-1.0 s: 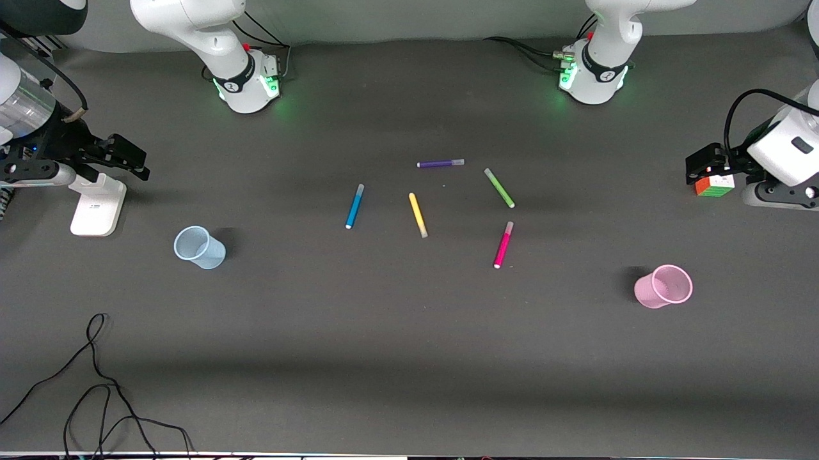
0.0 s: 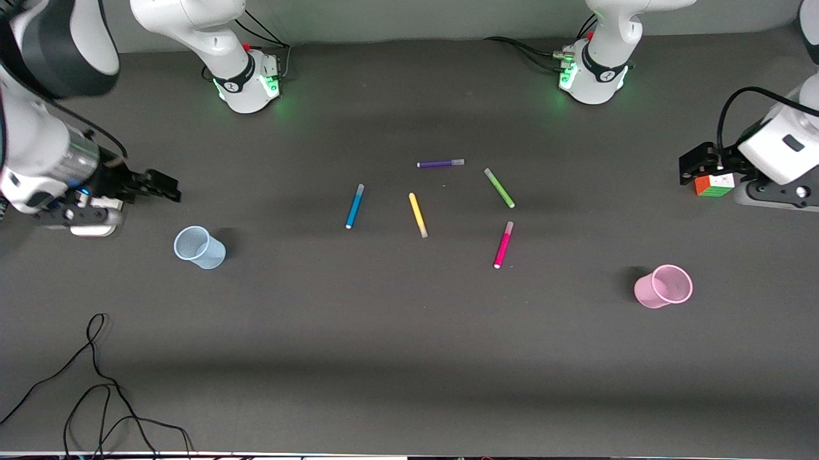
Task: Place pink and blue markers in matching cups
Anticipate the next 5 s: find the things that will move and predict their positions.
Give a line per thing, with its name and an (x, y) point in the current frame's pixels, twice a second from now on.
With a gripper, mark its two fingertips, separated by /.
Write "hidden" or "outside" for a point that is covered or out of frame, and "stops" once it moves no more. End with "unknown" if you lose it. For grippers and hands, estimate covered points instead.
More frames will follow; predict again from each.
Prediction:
blue marker: (354, 206) (354, 206) (354, 206) (354, 206) (354, 206) (354, 206) (359, 207) (352, 212) (253, 229) (183, 247) (174, 251)
pink marker: (503, 244) (503, 244) (503, 244) (503, 244) (503, 244) (503, 244) (503, 244) (504, 245) (529, 251) (619, 242) (703, 230)
robot's left gripper: (683, 181)/(739, 186) (641, 184)/(696, 195) (567, 185)/(615, 197) (525, 214)/(567, 227) (506, 234)/(540, 246) (489, 235)/(520, 245) (491, 231)/(516, 239) (501, 235)/(507, 236) (513, 238)/(520, 239) (603, 223)/(611, 223) (723, 206)/(731, 208)
robot's right gripper: (136, 199)/(178, 198) (221, 210)/(260, 214) (304, 217)/(339, 225) (327, 218)/(358, 227) (340, 210)/(368, 218) (347, 214)/(365, 219) (354, 217)/(359, 219) (344, 222)/(350, 224) (246, 239)/(253, 240) (156, 265)/(163, 265) (165, 267)/(172, 266)

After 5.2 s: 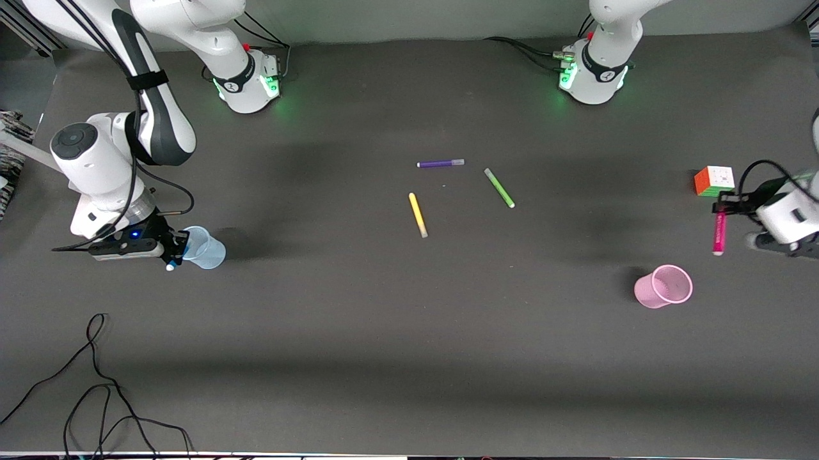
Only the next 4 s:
pink marker: (720, 227) (690, 239) (677, 252) (671, 259) (665, 280) stops
robot's left gripper: (714, 209)/(722, 211) (689, 224)/(697, 225) (678, 238)/(686, 239) (669, 248)/(676, 249) (660, 249)/(689, 253) (683, 252)/(727, 255) (724, 214)/(776, 218) (696, 190)/(749, 195) (698, 180)/(753, 186)
robot's right gripper: (172, 263)/(179, 262) (169, 260)/(188, 258) (149, 254)/(188, 251) (108, 221)/(152, 217) (59, 172)/(111, 166) (79, 181)/(128, 175) (80, 184)/(128, 177) (90, 187)/(139, 180) (100, 182)/(148, 176)

